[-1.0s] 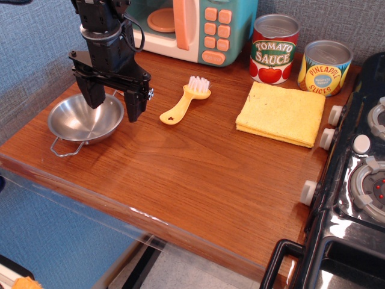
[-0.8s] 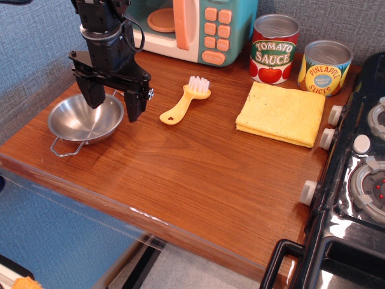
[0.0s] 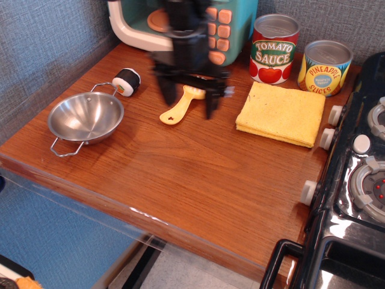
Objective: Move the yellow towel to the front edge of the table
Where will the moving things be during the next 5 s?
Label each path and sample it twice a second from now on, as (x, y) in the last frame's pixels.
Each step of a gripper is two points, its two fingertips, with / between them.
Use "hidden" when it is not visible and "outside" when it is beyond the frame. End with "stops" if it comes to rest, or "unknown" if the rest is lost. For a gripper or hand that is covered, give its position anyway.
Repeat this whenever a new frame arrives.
yellow folded towel: (282, 114) (282, 114) (282, 114) (282, 114) (280, 116) (256, 142) (234, 166) (223, 179) (214, 189) (210, 201) (229, 209)
black robot gripper: (170, 104)/(209, 118) (229, 98)/(271, 106) (257, 108)/(298, 117) (255, 112)/(294, 123) (253, 114)/(291, 126) (228, 140)/(265, 156) (206, 161)/(242, 182) (194, 174)/(229, 197) (185, 183)/(219, 207) (182, 192)/(218, 217) (196, 164)/(234, 191)

